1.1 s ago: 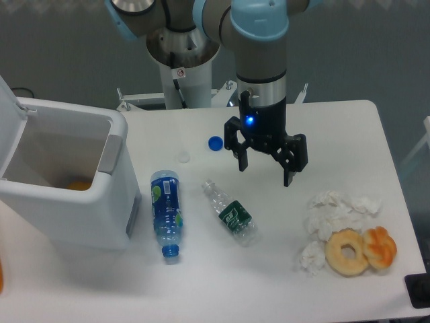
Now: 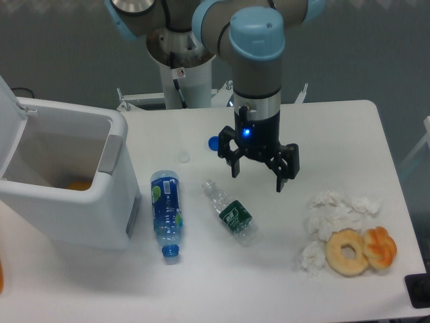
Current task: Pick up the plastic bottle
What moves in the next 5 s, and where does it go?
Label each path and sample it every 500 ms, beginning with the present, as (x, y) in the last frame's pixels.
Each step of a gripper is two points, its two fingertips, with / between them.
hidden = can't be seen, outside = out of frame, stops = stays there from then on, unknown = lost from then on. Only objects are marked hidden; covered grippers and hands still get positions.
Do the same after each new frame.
gripper: (278, 189)/(238, 175) (257, 200)/(213, 194) (235, 215)/(193, 212) (212, 222)/(172, 222) (196, 228)/(157, 226) (193, 229)/(155, 227) (203, 230)/(165, 229) (210, 228)/(172, 228) (200, 232)/(163, 231) (195, 232)/(158, 230) (195, 232)/(158, 231)

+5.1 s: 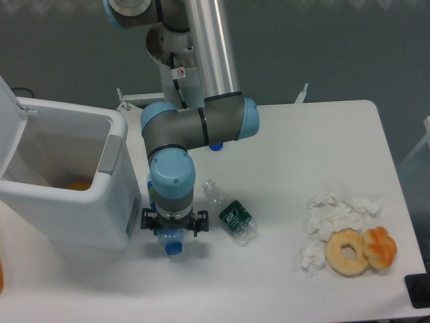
blue plastic bottle with blue cap: (166, 211) (167, 210) (168, 210) (168, 210) (169, 210) (169, 210) (170, 209) (171, 208) (171, 208) (173, 206) (180, 206)
gripper: (195, 232)/(158, 231) (196, 241)/(159, 240) (196, 243)/(159, 242) (195, 245)/(162, 245) (195, 246)/(162, 245) (195, 247)/(163, 247) (191, 246)/(167, 246) (190, 246)/(169, 246) (188, 246)/(170, 246) (188, 247)/(172, 247) (192, 255)/(174, 255)

